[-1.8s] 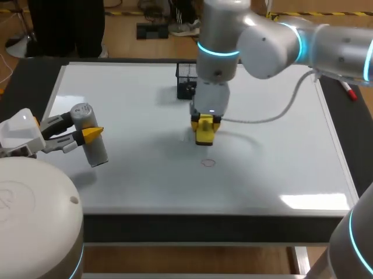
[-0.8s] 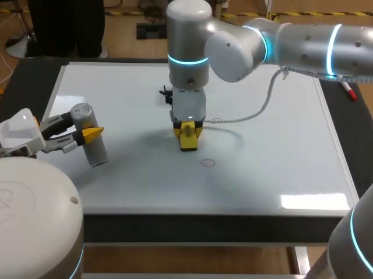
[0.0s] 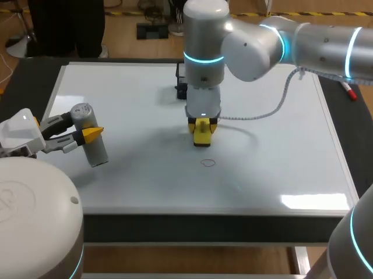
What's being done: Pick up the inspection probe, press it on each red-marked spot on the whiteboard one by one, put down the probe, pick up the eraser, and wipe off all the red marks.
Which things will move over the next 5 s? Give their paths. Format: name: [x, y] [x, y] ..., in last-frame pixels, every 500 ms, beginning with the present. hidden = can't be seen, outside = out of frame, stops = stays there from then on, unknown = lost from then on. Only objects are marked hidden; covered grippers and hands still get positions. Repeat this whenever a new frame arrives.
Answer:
silver inspection probe: [90, 135] [90, 135] [90, 135] [90, 135] [97, 132] [115, 125] [133, 118] [157, 106] [183, 94] [198, 89] [203, 91]
yellow whiteboard eraser: [202, 131] [228, 116] [257, 115] [285, 114] [303, 113] stops
robot's left gripper: [91, 119] [91, 119] [91, 119] [91, 119] [91, 119] [97, 119] [130, 107] [163, 91] [190, 79] [208, 72] [216, 76]
robot's right gripper: [203, 130] [230, 115] [271, 108] [298, 113] [305, 114] stops

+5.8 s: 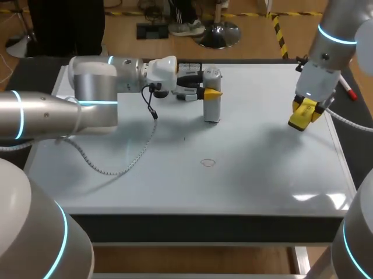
silver inspection probe: [212, 95] [213, 94] [214, 92] [216, 88] [220, 69] [224, 50] [228, 40] [231, 37] stops
yellow whiteboard eraser: [304, 114] [304, 114] [304, 114] [304, 114] [304, 114] [304, 114] [304, 114] [304, 114] [304, 114] [302, 114] [277, 122]
robot's left gripper: [217, 83] [219, 84] [220, 84] [221, 76] [222, 54] [228, 36] [236, 24] stops
robot's right gripper: [305, 115] [305, 115] [305, 115] [305, 115] [305, 115] [305, 115] [305, 115] [305, 115] [305, 115] [305, 115] [279, 120]

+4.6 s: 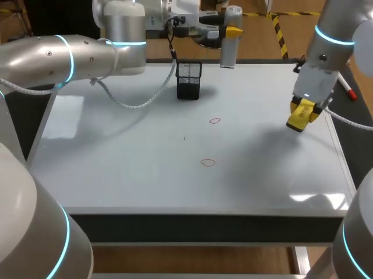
yellow whiteboard eraser: [302, 115] [270, 124] [244, 127] [226, 126] [216, 119] [212, 119] [215, 120] [217, 121] [231, 121] [223, 114] [210, 117]
robot's right gripper: [304, 115] [273, 122] [247, 124] [227, 123] [216, 117] [212, 117] [211, 119] [218, 120] [231, 120] [224, 112] [210, 116]

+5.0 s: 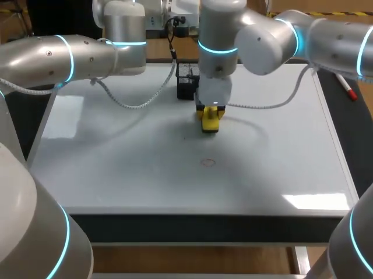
silver inspection probe: [231, 37] [231, 37] [231, 37] [231, 37] [231, 37] [231, 37] [231, 37] [231, 37] [234, 40] [232, 48] [223, 77]
yellow whiteboard eraser: [210, 117] [218, 118] [227, 118] [240, 118] [261, 117] [282, 119] [293, 122] [301, 124] stops
robot's left gripper: [237, 23] [237, 23] [237, 23] [237, 23] [237, 23] [237, 23] [237, 23] [237, 23] [240, 27] [240, 35] [229, 64]
robot's right gripper: [210, 116] [216, 118] [228, 118] [239, 118] [262, 115] [290, 120] [302, 123] stops

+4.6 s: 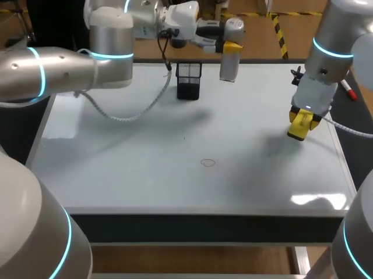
silver inspection probe: [231, 50] [221, 84] [212, 110] [209, 127] [210, 135] [210, 135] [210, 132] [209, 128] [197, 118] [182, 107] [167, 96]
robot's left gripper: [238, 38] [228, 72] [218, 99] [217, 116] [218, 123] [217, 124] [217, 124] [216, 119] [207, 106] [192, 97] [173, 85]

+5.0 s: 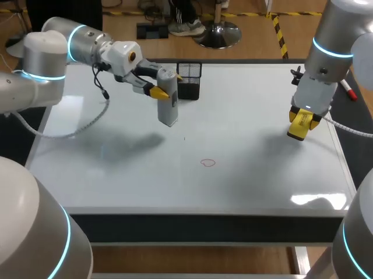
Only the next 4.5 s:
silver inspection probe: [167, 96] [154, 89] [146, 85] [141, 83] stops
yellow whiteboard eraser: [301, 124] [301, 124] [301, 124] [301, 124] [301, 124] [277, 139] [247, 152] [218, 158] [202, 159] [199, 159]
robot's left gripper: [173, 85] [158, 76] [146, 71] [142, 70] stops
robot's right gripper: [303, 123] [303, 123] [303, 123] [303, 123] [303, 123] [285, 135] [248, 150] [219, 156] [200, 157] [199, 157]

